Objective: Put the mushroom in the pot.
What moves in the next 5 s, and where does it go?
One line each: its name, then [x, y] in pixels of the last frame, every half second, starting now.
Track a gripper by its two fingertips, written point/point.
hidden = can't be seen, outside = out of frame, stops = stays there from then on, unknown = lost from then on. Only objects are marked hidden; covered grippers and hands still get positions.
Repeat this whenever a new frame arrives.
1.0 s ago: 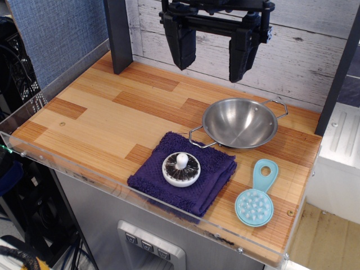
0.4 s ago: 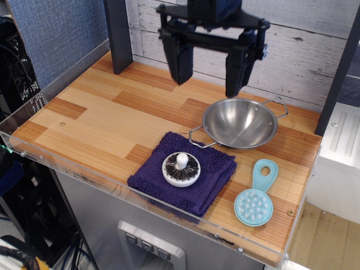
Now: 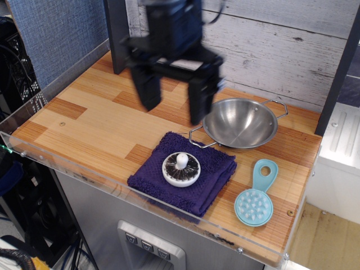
white toy mushroom with dark gills: [181, 169] [181, 169] [181, 169] [181, 169] [181, 169] [187, 156] [214, 118] [236, 108] [238, 132] stops
black robot gripper: [151, 110]/[196, 124] [143, 141]/[185, 158] [154, 156]/[194, 174] [157, 163]/[197, 183] [166, 169]/[188, 180] [177, 156]/[190, 162] [204, 119]/[217, 123] [225, 110]/[240, 115] [226, 132]/[244, 138] [210, 85]/[251, 98] [199, 60]/[246, 71]

